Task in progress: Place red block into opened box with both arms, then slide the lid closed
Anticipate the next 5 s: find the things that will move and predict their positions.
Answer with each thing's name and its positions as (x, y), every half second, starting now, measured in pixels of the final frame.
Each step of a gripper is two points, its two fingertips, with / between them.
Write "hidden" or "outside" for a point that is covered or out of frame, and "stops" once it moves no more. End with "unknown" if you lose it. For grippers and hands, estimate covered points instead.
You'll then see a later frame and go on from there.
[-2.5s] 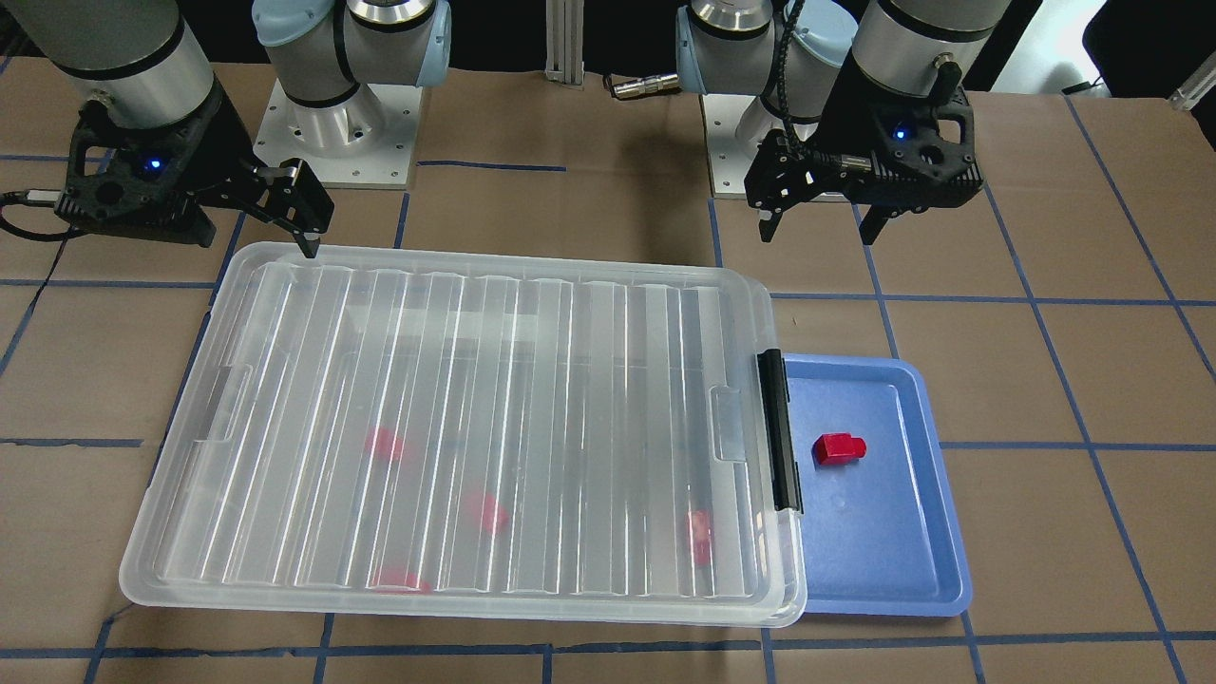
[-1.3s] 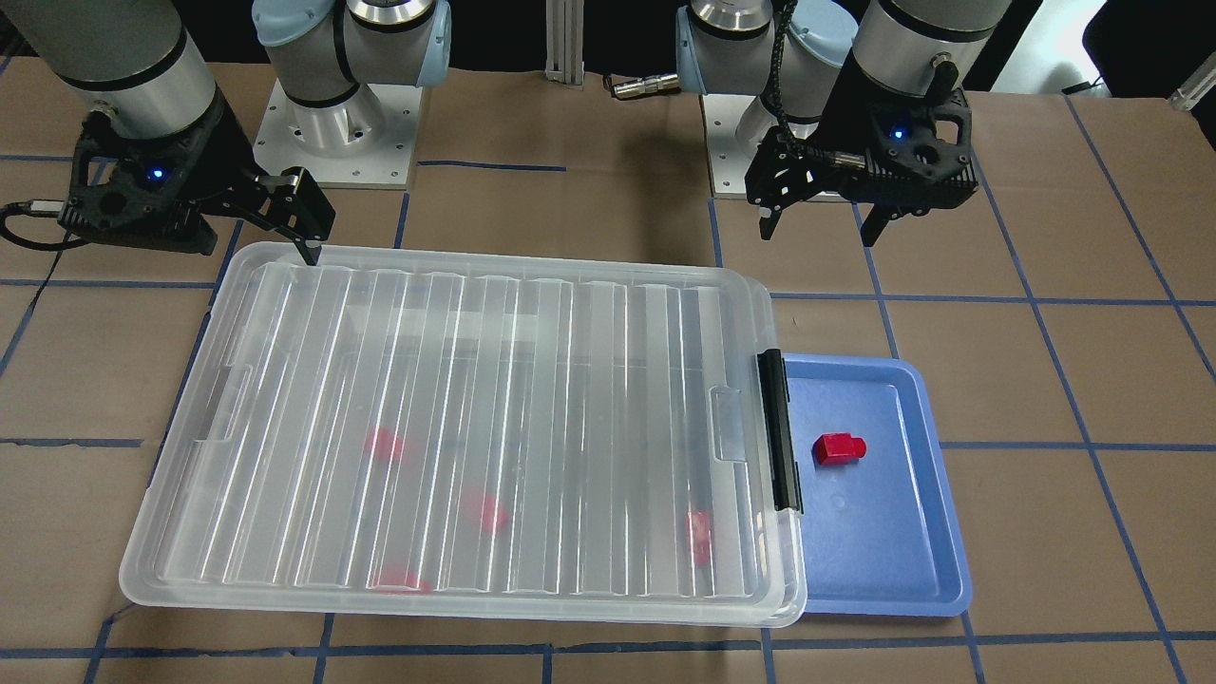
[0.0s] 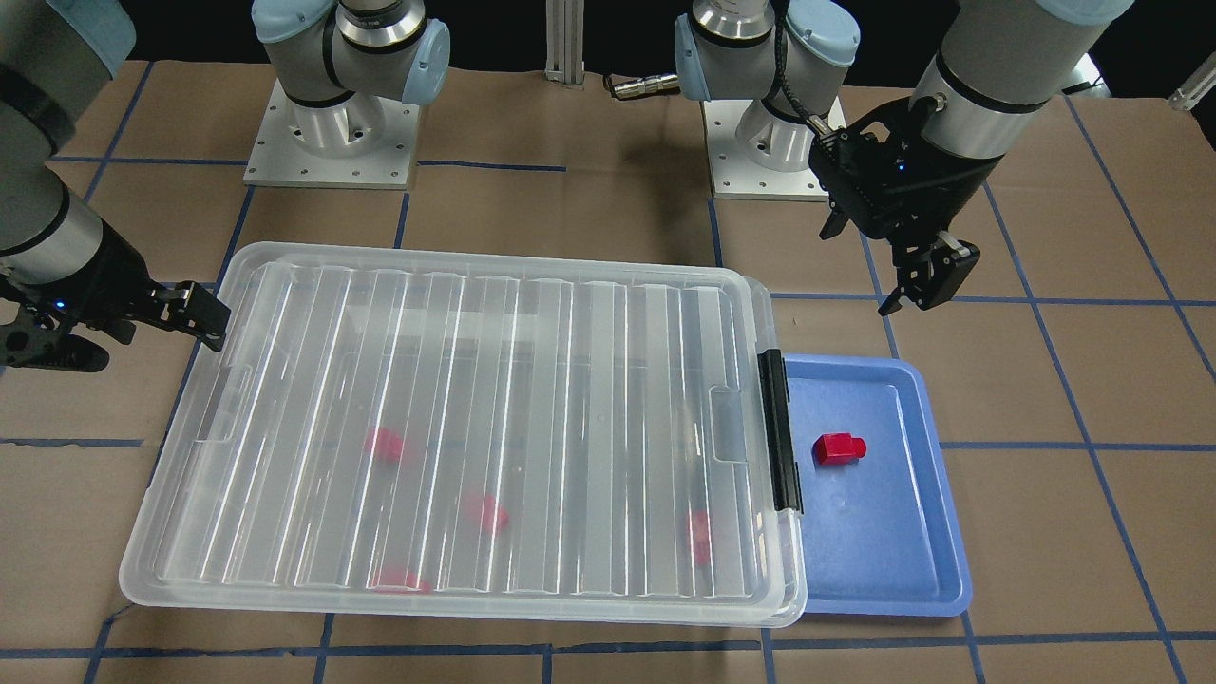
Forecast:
clear plastic lid: (475, 433) (475, 433) (451, 432) (410, 431) (370, 429) (342, 427) (313, 424) (298, 422) (283, 421) (272, 420) (272, 420)
red block: (838, 448) (838, 448) (838, 448) (838, 448) (838, 448) (838, 448) (838, 448) (837, 421) (837, 392) (813, 374) (720, 390)
robot's left gripper: (885, 309)/(832, 239) (919, 321)/(889, 246) (914, 334)/(890, 259) (904, 396)/(887, 322) (896, 458)/(882, 386) (860, 476)/(848, 411) (837, 473)/(828, 417) (840, 466)/(836, 442) (869, 434)/(864, 408) (808, 388)/(802, 360) (697, 398)/(692, 371)
robot's right gripper: (219, 342)/(135, 335) (230, 341)/(149, 336) (208, 342)/(127, 339) (173, 349)/(90, 350) (133, 348)/(47, 348) (98, 341)/(9, 341) (72, 333)/outside (34, 322)/outside (10, 311)/outside (18, 280)/outside (171, 272)/(71, 260)

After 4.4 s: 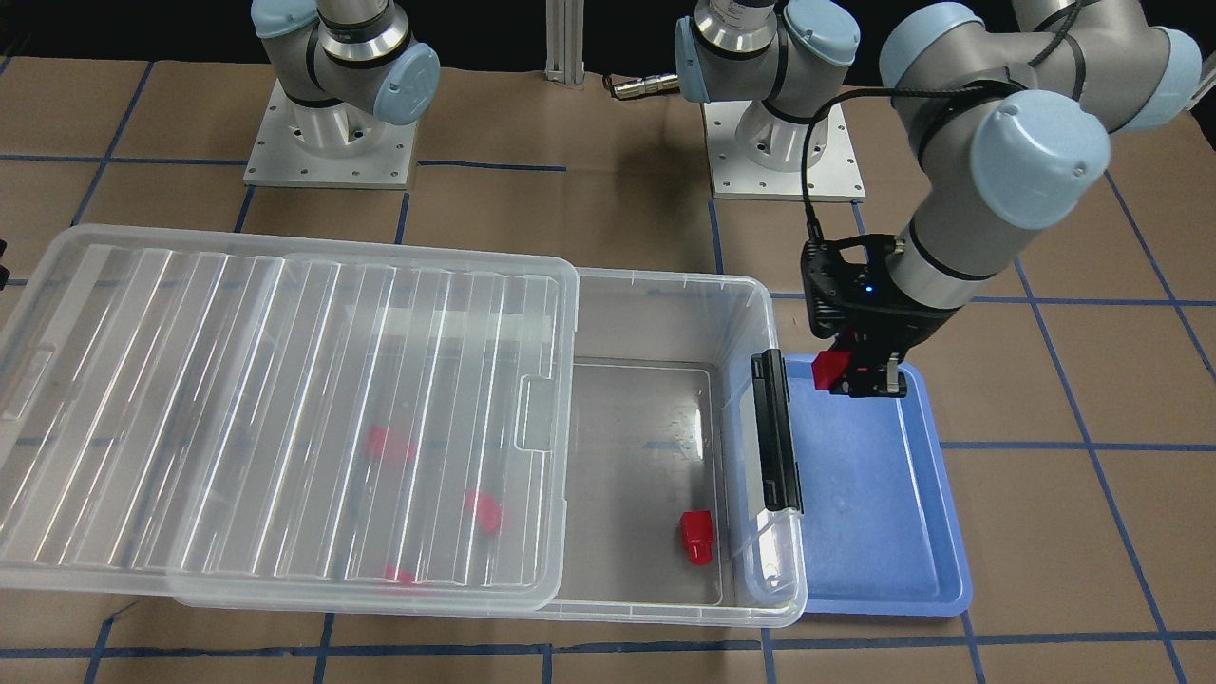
red block: (836, 371) (742, 386) (675, 408) (665, 442) stops
robot's left gripper: (835, 392)/(830, 364) (716, 392)/(711, 364) (674, 428)/(671, 402) (663, 455)/(661, 430) (660, 469)/(659, 436) (674, 461)/(667, 392) (711, 382)/(684, 311) (756, 336)/(689, 279) (819, 288)/(728, 261) (858, 250)/(766, 239) (860, 234)/(769, 228)
robot's right gripper: (3, 285)/outside (126, 273)/(25, 259) (263, 266)/(167, 259) (297, 259)/(200, 253) (301, 257)/(204, 250) (302, 256)/(205, 249) (264, 268)/(164, 256) (104, 274)/(6, 261) outside outside outside

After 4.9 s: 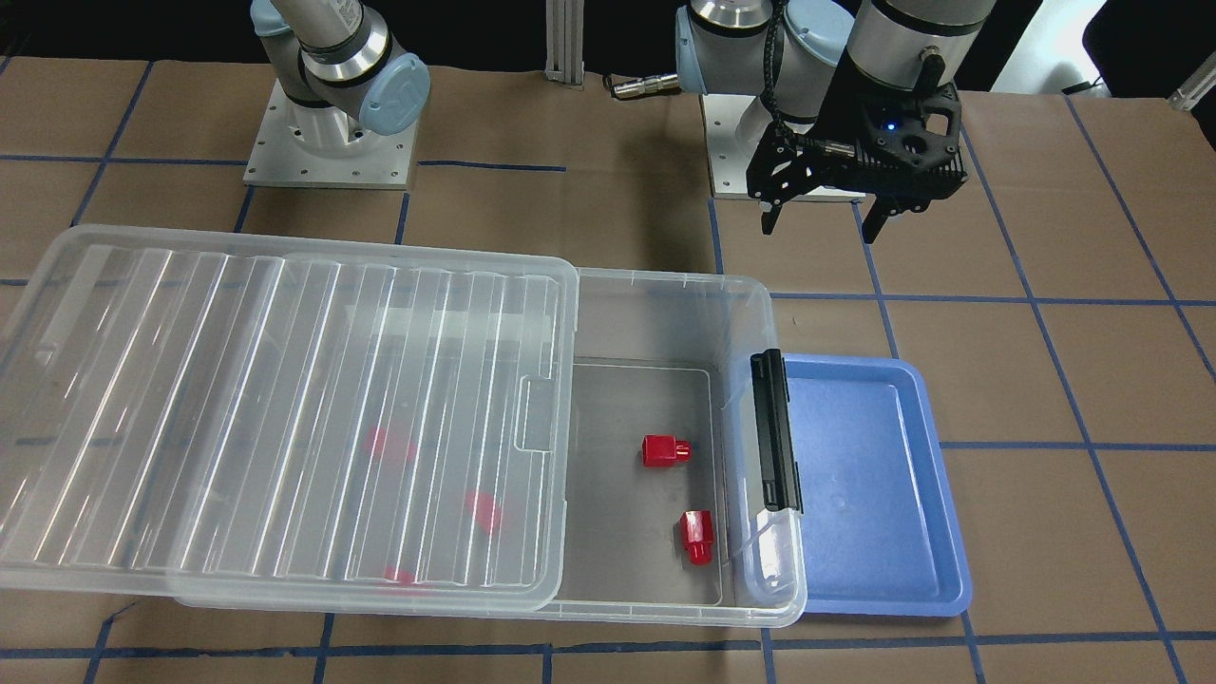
clear plastic lid: (272, 420) (292, 420) (320, 422) (363, 426) (407, 429) (438, 430) (460, 431) (477, 431) stops
robot's right gripper: outside (14, 331)/outside (55, 327)/outside (94, 335)/(13, 329) (134, 339)/(52, 336) (180, 337)/(102, 335) (203, 339)/(125, 337) (166, 330)/(80, 326) (229, 299)/(132, 289) (302, 268)/(205, 257) (308, 262)/(211, 251)

